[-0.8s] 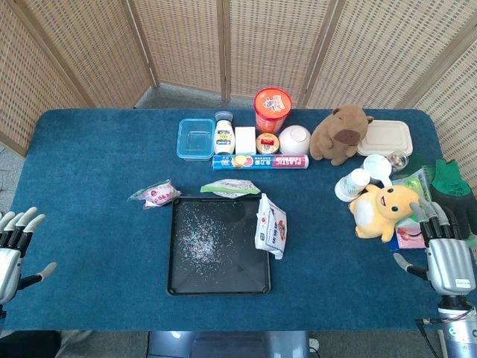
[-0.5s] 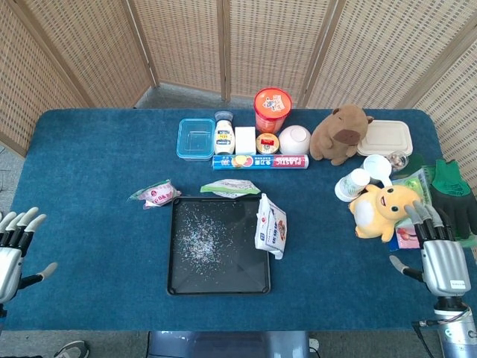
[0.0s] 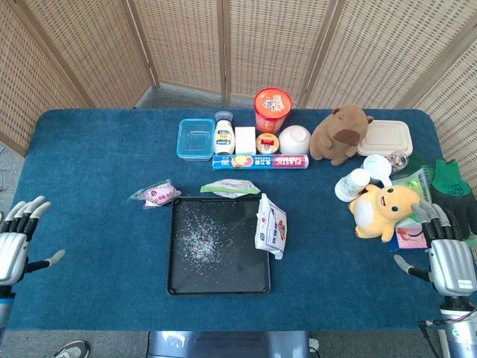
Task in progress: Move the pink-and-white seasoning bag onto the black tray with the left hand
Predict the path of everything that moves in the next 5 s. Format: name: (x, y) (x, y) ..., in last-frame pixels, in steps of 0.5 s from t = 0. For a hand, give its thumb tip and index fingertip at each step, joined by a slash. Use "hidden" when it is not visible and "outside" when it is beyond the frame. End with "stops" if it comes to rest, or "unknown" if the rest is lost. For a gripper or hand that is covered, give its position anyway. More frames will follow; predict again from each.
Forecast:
pink-and-white seasoning bag: (157, 194) (157, 194) (157, 194) (157, 194) (157, 195) (157, 195) (154, 197) (153, 208) (164, 224) (171, 234) (173, 234)
left robot hand: (63, 252)/(50, 204) (112, 221)/(101, 176) (134, 215)/(124, 172) (151, 213)/(142, 171) (159, 210)/(151, 169) (160, 206)/(157, 185) (148, 201)/(152, 185) (143, 202)/(150, 189) (152, 210)/(162, 204) (162, 218)/(176, 222) (164, 218)/(177, 225)

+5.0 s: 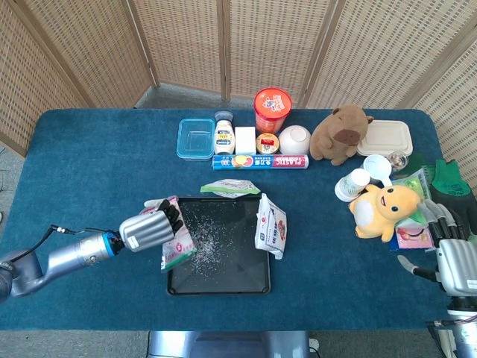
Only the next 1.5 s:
pink-and-white seasoning bag: (173, 234) (161, 223) (153, 216) (159, 225)
left robot hand: (164, 218)/(177, 225) (147, 217)/(155, 209) (135, 221)/(140, 195) (139, 235)/(148, 188)

